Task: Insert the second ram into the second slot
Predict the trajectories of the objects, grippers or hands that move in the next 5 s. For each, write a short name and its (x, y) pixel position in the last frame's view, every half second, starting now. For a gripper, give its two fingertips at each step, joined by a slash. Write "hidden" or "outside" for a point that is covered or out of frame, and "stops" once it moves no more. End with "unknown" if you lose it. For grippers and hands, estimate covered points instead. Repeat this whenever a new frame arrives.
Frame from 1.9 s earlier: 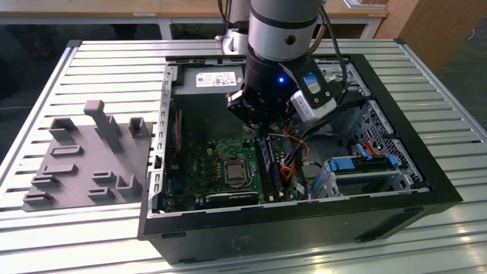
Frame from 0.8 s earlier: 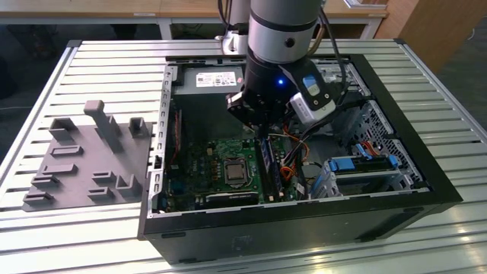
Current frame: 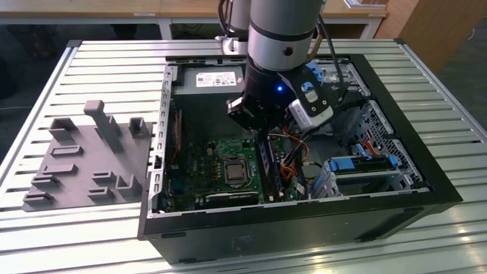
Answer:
blue RAM stick: (265, 153) (264, 155) (264, 156) (264, 157) (263, 158) (263, 159) (263, 160) (263, 162) (263, 163) stops
black robot gripper: (261, 145)/(266, 145) (261, 148)/(266, 148) (261, 149)/(265, 149) (260, 150)/(265, 150) (260, 151)/(265, 151) (260, 152)/(265, 152) (260, 153)/(265, 153) (260, 155)/(265, 155) (260, 157)/(265, 157) stops

